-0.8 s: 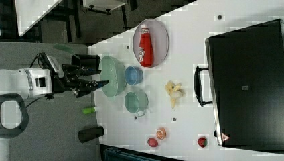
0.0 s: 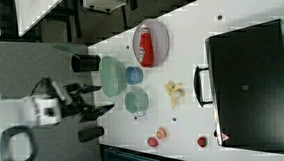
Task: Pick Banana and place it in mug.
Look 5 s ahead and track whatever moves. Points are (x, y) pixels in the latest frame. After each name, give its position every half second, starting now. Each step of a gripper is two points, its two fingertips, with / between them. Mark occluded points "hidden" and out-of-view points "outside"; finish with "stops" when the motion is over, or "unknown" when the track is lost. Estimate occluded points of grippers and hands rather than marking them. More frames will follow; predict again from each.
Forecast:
yellow peeled toy banana: (174, 93) (174, 93) (174, 93) (174, 92) (166, 92) (146, 92) (125, 91) (121, 95) (118, 100) (121, 102) (129, 102)
black two-finger gripper: (102, 88)/(114, 105) (149, 100)/(156, 106) (172, 98)/(176, 99) (175, 93)/(178, 94) (170, 94)/(172, 94) (148, 94)/(151, 94) (126, 94)/(129, 94) (121, 98)/(124, 99) (117, 103)/(120, 105) (116, 104)/(121, 108) (117, 103)/(125, 109)

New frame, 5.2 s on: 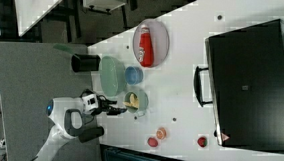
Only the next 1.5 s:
black two-finger gripper: (117, 102)/(127, 110) (111, 86)/(122, 99) (101, 82)/(113, 100) (90, 90)/(101, 110)

